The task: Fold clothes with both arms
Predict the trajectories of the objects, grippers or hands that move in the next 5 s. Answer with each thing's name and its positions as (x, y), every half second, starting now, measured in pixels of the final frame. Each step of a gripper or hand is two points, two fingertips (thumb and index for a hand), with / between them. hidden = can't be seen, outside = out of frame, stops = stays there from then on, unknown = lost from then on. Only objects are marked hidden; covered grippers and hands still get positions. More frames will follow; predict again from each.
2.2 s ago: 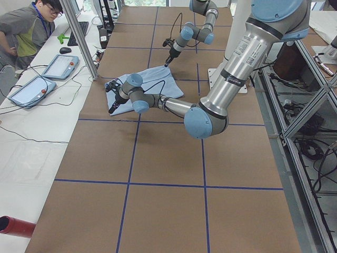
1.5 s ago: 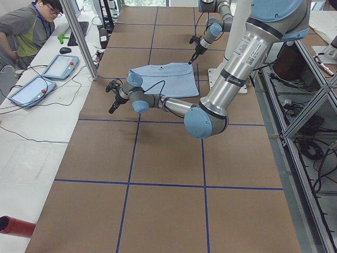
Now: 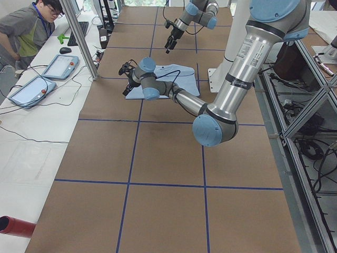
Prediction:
human hand on the left: (21, 56)/(21, 60) (21, 56)/(21, 60) (19, 55)/(20, 59) (17, 52)/(19, 58) (15, 51)/(18, 57) (15, 55)/(18, 59) (15, 58)/(19, 62) (19, 62)/(23, 66) (19, 63)/(22, 67) (15, 62)/(17, 66) (11, 61)/(12, 64)
robot's left gripper: (125, 94)/(132, 85) (132, 101)/(141, 93) (134, 105)/(143, 97) stops
robot's right gripper: (167, 54)/(166, 49) (169, 58)/(166, 50) (178, 67)/(174, 59) (187, 75)/(182, 68) (192, 76)/(188, 70) (194, 75)/(190, 70) (193, 74)/(191, 71) stops

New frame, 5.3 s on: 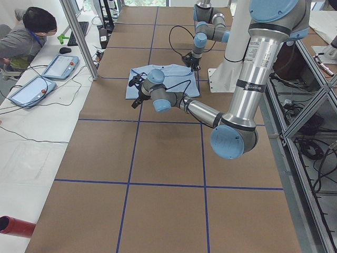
robot's right gripper: (193, 71)/(192, 71) (193, 67)/(193, 66) (197, 66)/(197, 65) (196, 69)/(195, 66) (192, 69)/(190, 61) (191, 69)/(187, 61) (190, 71)/(186, 62) (188, 69)/(185, 60) (185, 65)/(182, 56) (178, 63)/(176, 54) (165, 68)/(164, 60)

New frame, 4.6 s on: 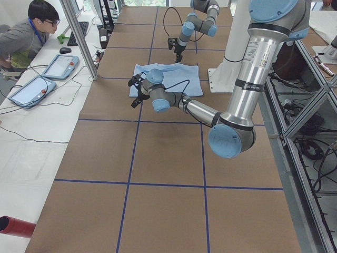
human hand on the left: (9, 63)/(11, 67) (10, 63)/(11, 67) (10, 62)/(11, 67) (10, 62)/(11, 66) (10, 61)/(11, 65) (10, 60)/(11, 64) (10, 60)/(11, 64) (10, 60)/(11, 64) (10, 59)/(11, 63) (10, 56)/(12, 60) (11, 54)/(12, 59)
robot's left gripper: (134, 106)/(143, 98) (134, 106)/(143, 97) (134, 107)/(143, 98) (134, 107)/(143, 98) (135, 107)/(143, 98) (135, 107)/(143, 98) (135, 107)/(143, 98) (135, 107)/(143, 98) (136, 104)/(143, 94) (147, 94)/(153, 82) (172, 87)/(172, 75)
robot's right gripper: (177, 63)/(175, 54) (163, 69)/(163, 60) (161, 71)/(160, 62) (161, 71)/(160, 62) (161, 71)/(160, 62) (161, 71)/(160, 62) (161, 71)/(160, 62) (161, 67)/(160, 58) (161, 60)/(160, 51) (164, 52)/(165, 47) (172, 50)/(175, 49)

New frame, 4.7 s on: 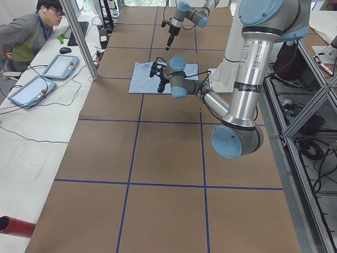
human hand on the left: (11, 54)/(12, 59) (11, 54)/(12, 59) (10, 55)/(11, 59) (10, 55)/(11, 59) (10, 55)/(11, 59) (12, 57)/(13, 61) (15, 60)/(17, 64) (18, 63)/(21, 67) (22, 63)/(25, 66) (26, 61)/(29, 63) (30, 60)/(34, 60)
robot's left gripper: (158, 90)/(161, 78) (179, 87)/(178, 76) (191, 92)/(189, 84) (196, 94)/(193, 86) (198, 94)/(196, 86) (199, 93)/(197, 88) (199, 91)/(198, 88) stops
robot's right gripper: (167, 51)/(168, 48) (175, 52)/(179, 51) (178, 54)/(182, 53) (179, 55)/(183, 54) (180, 56)/(184, 55) (180, 56)/(184, 55) (181, 57)/(185, 56) (185, 63)/(190, 62) (188, 67)/(193, 66) (191, 68)/(196, 66) (193, 69)/(198, 67)

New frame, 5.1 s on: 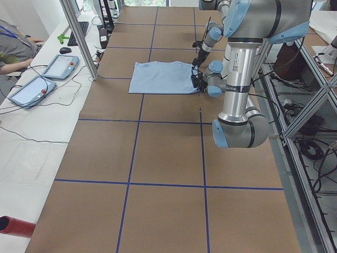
human hand on the left: (31, 60)/(35, 60) (30, 60)/(35, 60) (30, 61)/(34, 60) (30, 61)/(34, 60) (30, 61)/(34, 60) (30, 61)/(34, 60) (30, 60)/(34, 60) (31, 58)/(36, 58) (33, 56)/(37, 56) (37, 52)/(42, 53) (47, 46)/(51, 47)
human hand on the right: (38, 42)/(44, 41) (38, 42)/(44, 41) (38, 43)/(45, 41) (38, 43)/(45, 41) (38, 43)/(45, 41) (38, 43)/(45, 41) (39, 43)/(45, 42) (40, 45)/(45, 45) (41, 47)/(45, 49) (43, 47)/(47, 50) (49, 44)/(52, 47)
robot's left gripper: (198, 89)/(198, 89) (198, 89)/(198, 88) (198, 88)/(198, 88) (198, 88)/(198, 88) (200, 77)/(200, 77) (204, 62)/(204, 62) (187, 67)/(187, 67) (166, 77)/(166, 77) (157, 85)/(157, 85) (155, 91)/(155, 90) (155, 89)/(155, 84)
robot's right gripper: (193, 69)/(198, 67) (192, 71)/(197, 69) (191, 71)/(195, 70) (192, 71)/(193, 71) (192, 65)/(193, 65) (197, 51)/(198, 51) (187, 56)/(187, 56) (169, 59)/(169, 59) (155, 68)/(155, 67) (153, 69)/(154, 69) (152, 70)/(156, 68)

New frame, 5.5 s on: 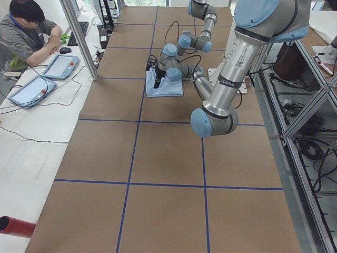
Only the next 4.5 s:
robot's left gripper: (155, 88)/(157, 78) (155, 88)/(157, 78) (155, 89)/(158, 79) (155, 96)/(156, 87) (154, 96)/(156, 87) (153, 97)/(155, 88) (143, 102)/(144, 94) (138, 103)/(140, 94) (138, 96)/(141, 87) (139, 94)/(144, 85)
robot's right gripper: (163, 77)/(166, 71) (153, 73)/(156, 66) (143, 65)/(146, 57) (140, 62)/(143, 55) (140, 61)/(143, 55) (140, 62)/(143, 55) (140, 62)/(143, 55) (140, 62)/(144, 56) (141, 58)/(143, 51) (146, 38)/(146, 31)

